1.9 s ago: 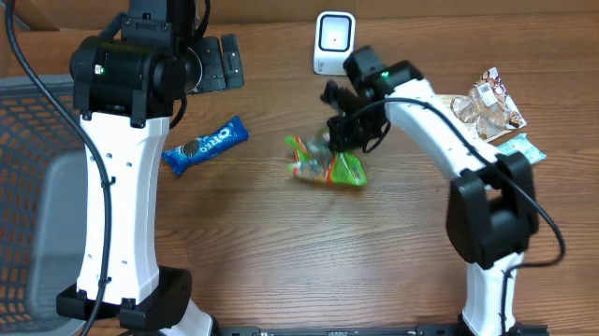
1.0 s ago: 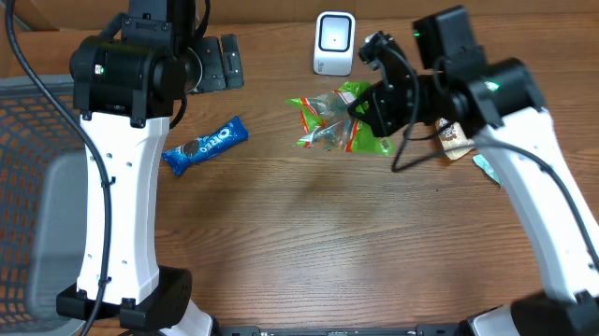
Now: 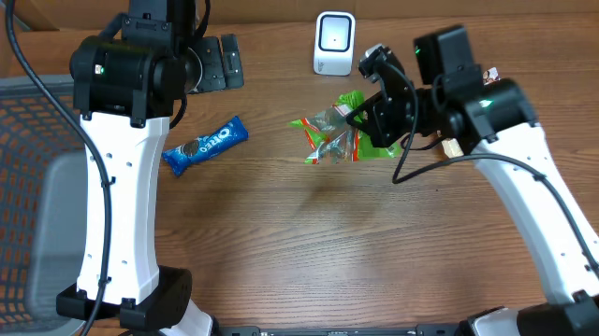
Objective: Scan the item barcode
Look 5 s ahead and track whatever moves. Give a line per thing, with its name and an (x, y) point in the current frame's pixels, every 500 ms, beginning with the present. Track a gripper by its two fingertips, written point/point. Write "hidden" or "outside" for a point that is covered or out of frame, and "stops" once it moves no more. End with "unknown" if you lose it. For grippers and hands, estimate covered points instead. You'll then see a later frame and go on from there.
green Haribo candy bag: (345, 132) (345, 177) (353, 175) (353, 175) (347, 173) (340, 171) (334, 170) (328, 173) (322, 176) (333, 173) (391, 153)
robot's right gripper: (348, 126)/(348, 126) (339, 153)/(356, 152) (338, 135)/(373, 111) (341, 168)/(359, 142) (355, 173)/(355, 173) (345, 160)/(355, 163) (322, 150)/(355, 154) (312, 154)/(334, 162) (314, 168)/(315, 168) (342, 154)/(342, 154) (403, 131)/(403, 131)

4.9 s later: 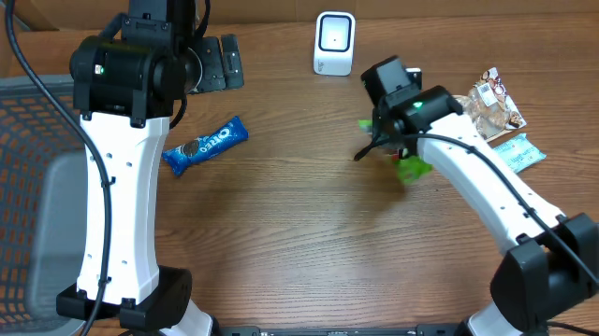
green Haribo candy bag: (398, 149) (361, 166) (339, 182) (375, 195) (382, 198) (383, 199) (386, 203) (390, 206) (387, 203) (383, 199) (379, 152)
robot's right gripper: (403, 133)/(403, 133) (377, 150)/(377, 150) (326, 205)/(353, 189) (347, 205)/(384, 178) (347, 170)/(380, 151) (378, 176)/(385, 174) (344, 212)/(380, 199) (365, 182)/(412, 177) (368, 211)/(412, 214) (388, 211)/(394, 212) (370, 157)/(373, 157)

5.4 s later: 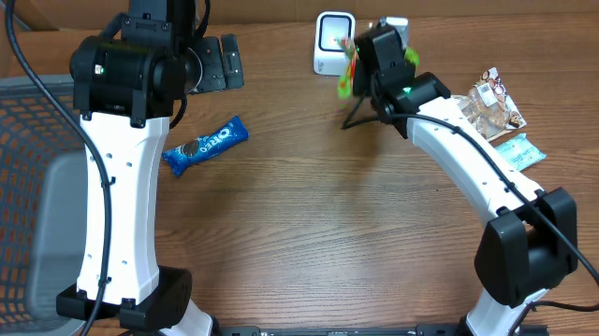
green Haribo candy bag: (376, 65) (373, 49) (371, 32) (373, 24) (379, 20) (382, 19) (371, 26) (333, 65) (352, 103) (471, 129) (507, 138)
robot's right gripper: (377, 73)/(379, 73) (368, 35)/(369, 35) (367, 34)/(367, 34) (361, 28)/(361, 28) (378, 21)/(378, 21) (372, 25)/(372, 25) (367, 30)/(367, 30) (328, 77)/(328, 77) (374, 107)/(374, 107) (523, 122)/(523, 123) (485, 113)/(519, 132)

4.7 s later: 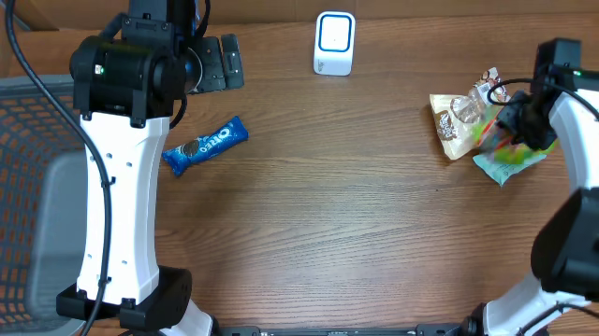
blue Oreo pack: (205, 146) (205, 146) (205, 146) (205, 146) (202, 143) (200, 142) (200, 143) (203, 144) (212, 143) (220, 143) (219, 143)
robot's right gripper: (502, 131)/(526, 144) (459, 79)/(489, 97) (294, 80)/(326, 80) (220, 128)/(250, 120) (215, 146)/(239, 137) (222, 134)/(246, 127) (190, 123)/(217, 106) (191, 137)/(217, 115) (222, 157)/(252, 136) (250, 156)/(282, 133) (242, 148)/(263, 118)

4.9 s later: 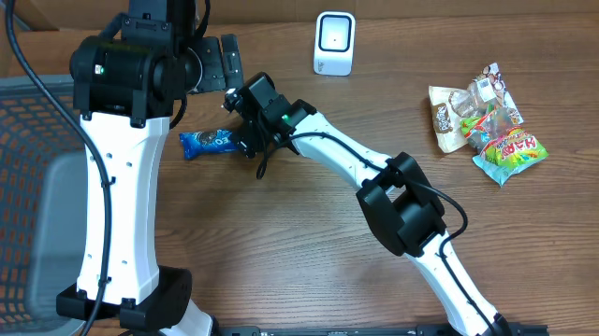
blue Oreo pack: (219, 142) (222, 149) (262, 197) (315, 153) (315, 156) (315, 160) (318, 174) (338, 143) (346, 127) (339, 143) (331, 159)
robot's right gripper: (241, 145)/(264, 114) (255, 157)/(258, 153) (291, 209)/(301, 204) (340, 170)/(358, 168) (307, 139)/(335, 124) (323, 169)/(333, 163) (334, 188)/(335, 188) (350, 138)/(350, 138) (349, 112)/(349, 112) (348, 114)/(348, 114) (335, 152)/(337, 156)

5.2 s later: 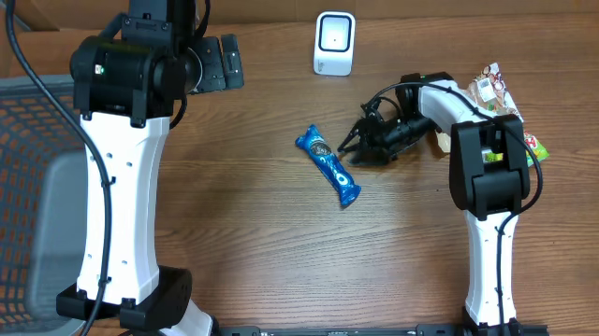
blue Oreo pack: (328, 165) (328, 165) (328, 165) (328, 165) (327, 166) (326, 167) (314, 184) (328, 160) (328, 160) (325, 160) (314, 167)
robot's right gripper: (341, 154)/(352, 164) (330, 146)/(368, 137) (306, 154)/(321, 143) (307, 158)/(320, 144) (311, 156)/(321, 146) (319, 151)/(320, 150) (311, 161)/(311, 161) (339, 153)/(340, 154) (349, 138)/(365, 136) (348, 135)/(363, 135) (343, 135)/(343, 135)

